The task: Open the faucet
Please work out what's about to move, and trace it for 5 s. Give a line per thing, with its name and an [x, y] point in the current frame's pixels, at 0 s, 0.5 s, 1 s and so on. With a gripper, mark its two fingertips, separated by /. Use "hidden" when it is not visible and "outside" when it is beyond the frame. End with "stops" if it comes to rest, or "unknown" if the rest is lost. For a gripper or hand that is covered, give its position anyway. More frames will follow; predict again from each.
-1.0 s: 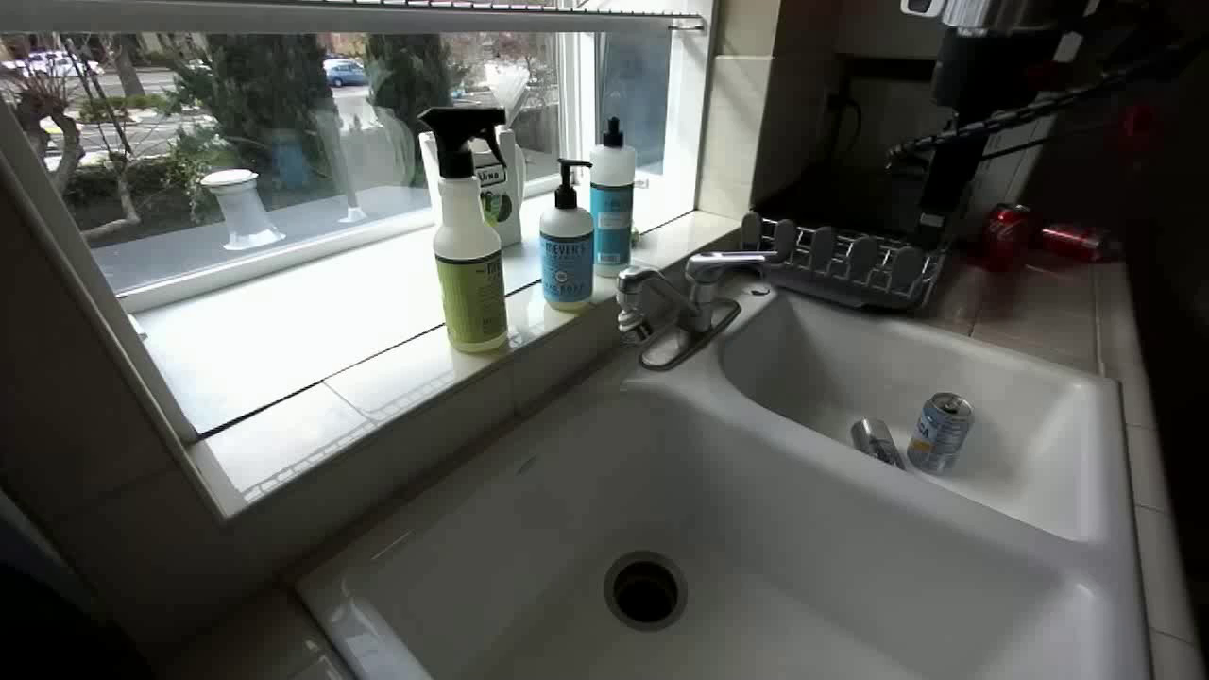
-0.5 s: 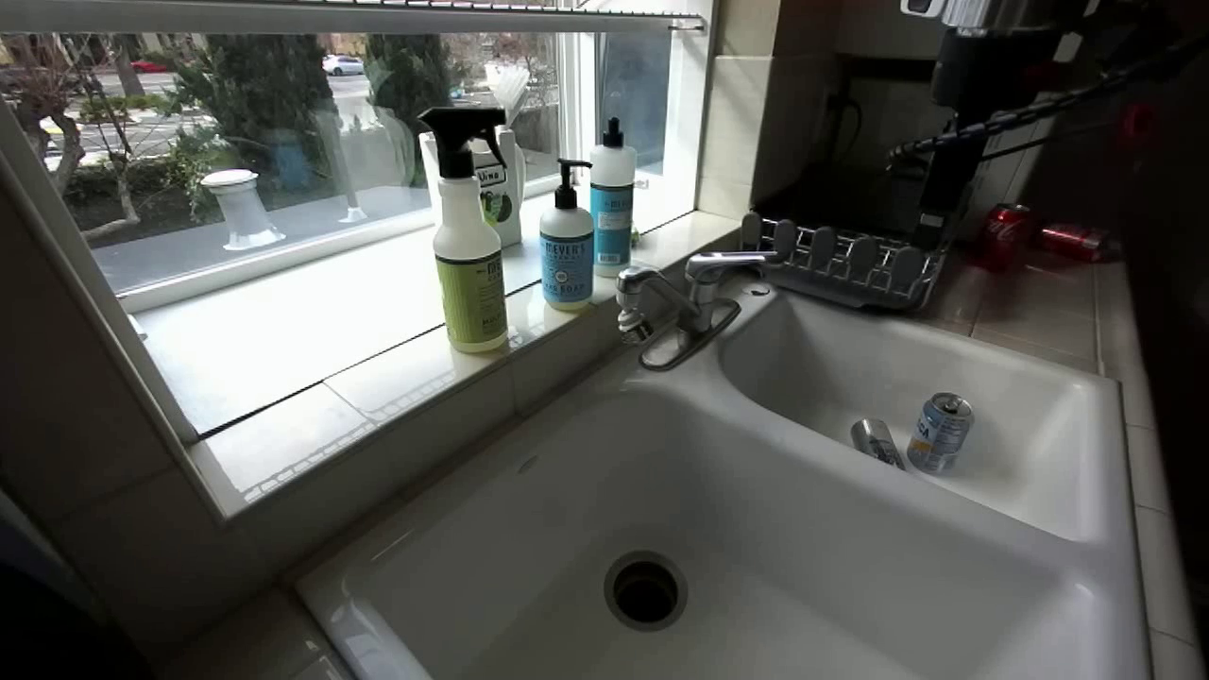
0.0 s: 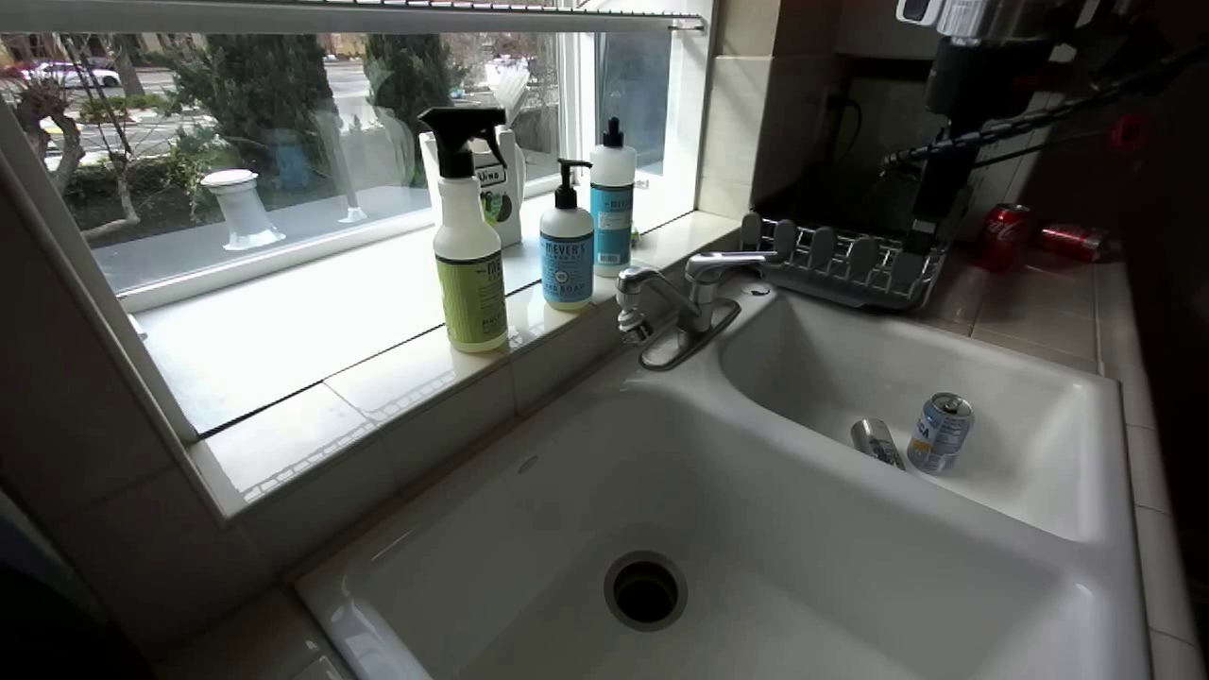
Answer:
gripper: [931, 214]/[916, 251] [880, 239]/[864, 274] [847, 275]/[828, 303] [814, 293]/[803, 303] [784, 286]/[783, 286] [774, 273]/[774, 273] [772, 268]/[771, 268] [769, 255]/[769, 255] [767, 252]/[767, 252] [766, 249]/[766, 249] [761, 230]/[761, 231]

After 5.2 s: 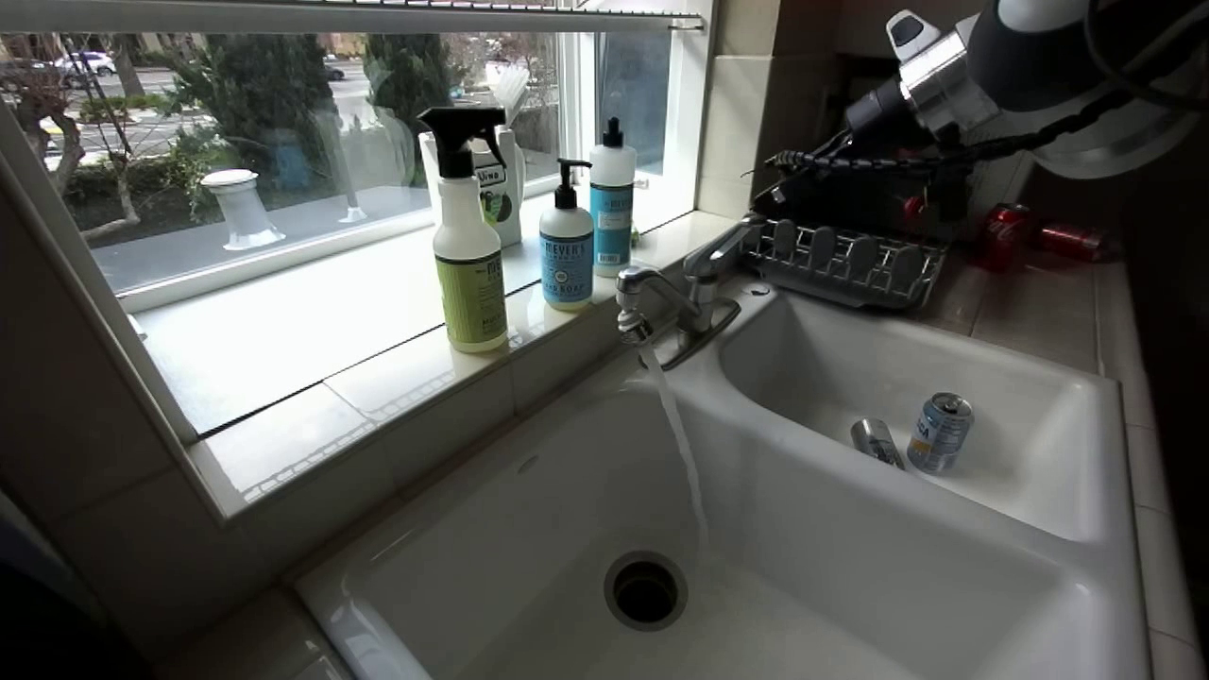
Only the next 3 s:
gripper: [758, 209]/[758, 209] [745, 119]/[745, 120] [759, 154]/[749, 163] [780, 174]/[766, 194] [808, 193]/[800, 219] [833, 217]/[836, 253] [850, 226]/[860, 267]

